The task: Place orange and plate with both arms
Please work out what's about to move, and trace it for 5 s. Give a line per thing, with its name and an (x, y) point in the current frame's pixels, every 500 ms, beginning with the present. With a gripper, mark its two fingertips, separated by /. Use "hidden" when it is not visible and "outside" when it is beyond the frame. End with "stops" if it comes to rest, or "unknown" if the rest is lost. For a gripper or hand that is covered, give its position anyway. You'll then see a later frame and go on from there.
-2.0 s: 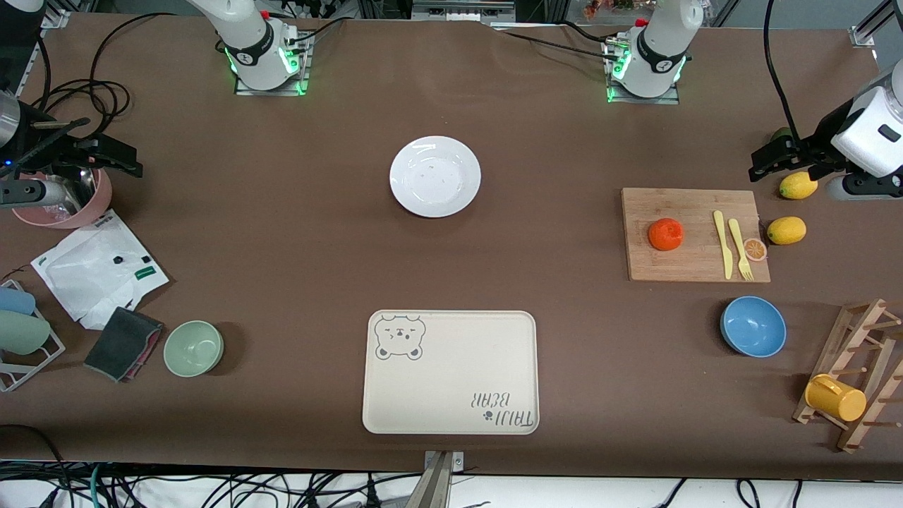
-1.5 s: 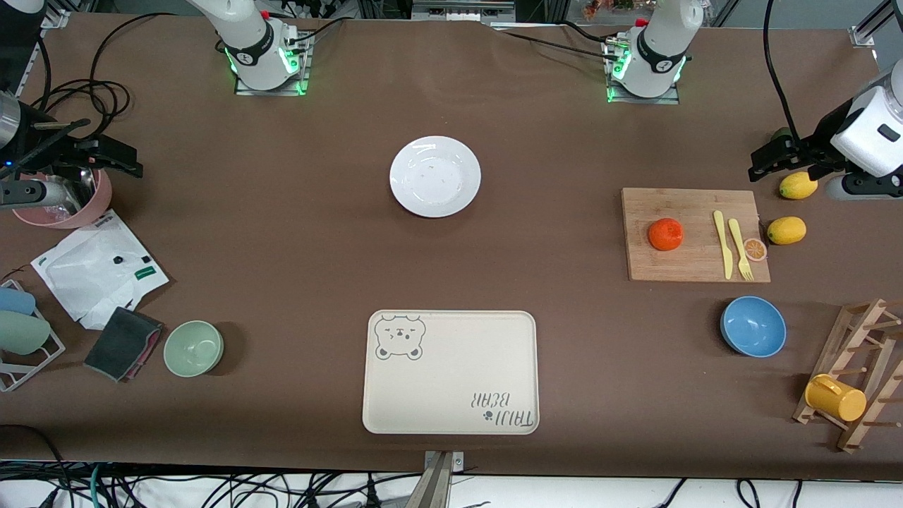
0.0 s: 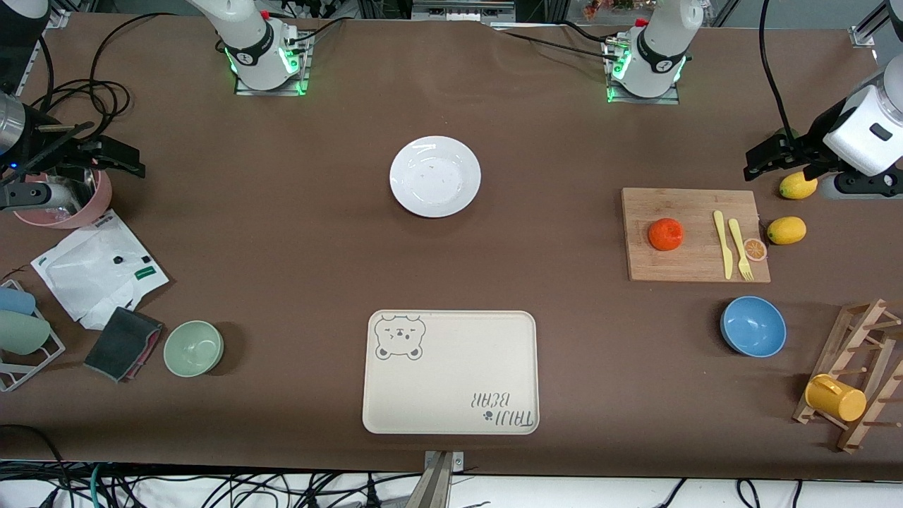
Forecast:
orange: (666, 234) (666, 234) (666, 234) (666, 234) (666, 234) (666, 234) (666, 234) (662, 235) (636, 238) hidden hidden
robot's left gripper: (748, 175)/(802, 175) (732, 185)/(784, 186) (687, 226)/(731, 227) (671, 231)/(713, 234) (660, 231)/(699, 237) (653, 231)/(691, 237) (651, 231)/(686, 237) (651, 234)/(682, 239) (600, 229)/(634, 233) (469, 182)/(501, 182) (419, 161)/(449, 162)
robot's right gripper: (86, 176)/(141, 172) (88, 176)/(143, 173) (91, 179)/(145, 175) (92, 179)/(146, 175) (93, 180)/(147, 176) (94, 180)/(148, 177) (95, 181)/(148, 177) (95, 181)/(149, 177) (95, 181)/(149, 177) (102, 185)/(155, 181) (108, 187)/(160, 183)

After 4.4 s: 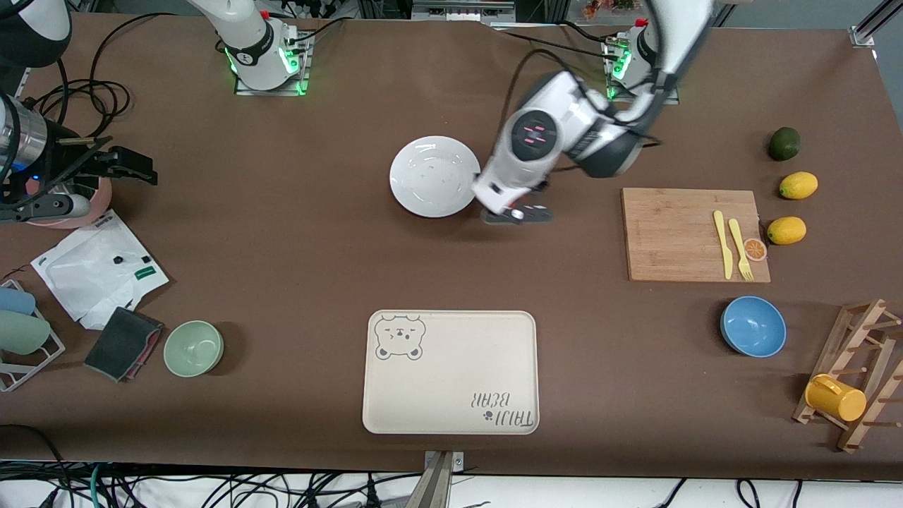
robot's left gripper: (488, 189)/(521, 189) (426, 167)/(455, 167) (413, 152)/(441, 152) (412, 169)/(446, 168) (438, 186)/(478, 179) (527, 221)/(574, 220) (616, 200)/(669, 206) (732, 199)/(787, 202) (733, 172)/(787, 175) stops
robot's right gripper: (100, 183)/(153, 179) (107, 187)/(159, 183) (114, 187)/(166, 182) (116, 187)/(168, 182) (129, 189)/(179, 183) (202, 204)/(238, 190) (274, 200)/(302, 186) (321, 195)/(343, 179) (362, 188)/(384, 172) (370, 189)/(387, 177) (378, 189)/(390, 180)

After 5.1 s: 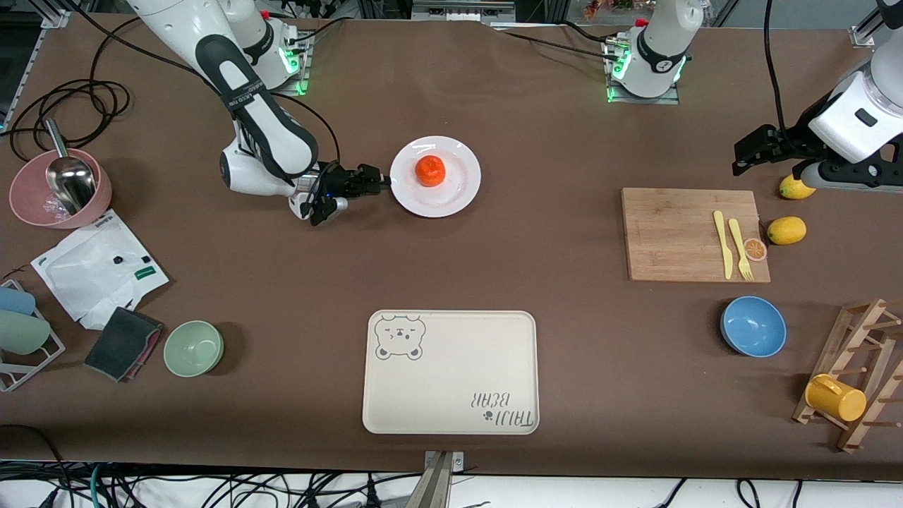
orange: (430, 171) (430, 171) (430, 171) (430, 171) (431, 171) (432, 171) (433, 171) (445, 203) (455, 264) (452, 335) (452, 341)
white plate: (435, 176) (435, 176) (435, 176) (435, 176) (435, 176) (436, 176) (438, 177) (447, 209) (458, 271) (454, 343) (454, 348)
robot's right gripper: (379, 188)/(390, 180) (385, 188)/(394, 181) (391, 186)/(399, 180) (394, 186)/(401, 181) (398, 184)/(404, 180) (401, 182)/(402, 181) (402, 182)/(403, 181) (409, 206)/(410, 205) (418, 266)/(418, 266) (414, 333)/(414, 333) (414, 344)/(414, 344)

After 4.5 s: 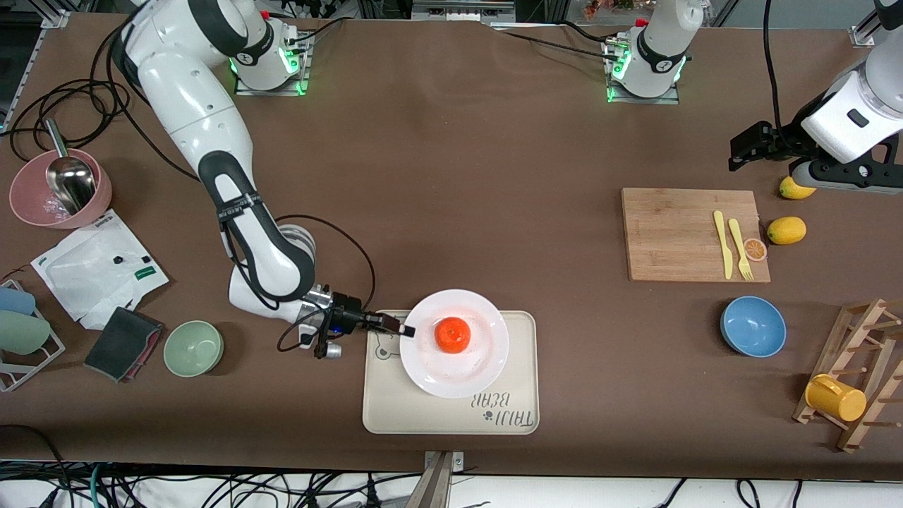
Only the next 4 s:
robot's right gripper: (414, 332)/(415, 331) (414, 344)/(414, 344) (410, 344)/(417, 343) (393, 354)/(407, 346) (359, 329)/(385, 309) (270, 247)/(304, 226) (140, 194)/(187, 179) (108, 160)/(160, 150) (97, 158)/(151, 148)

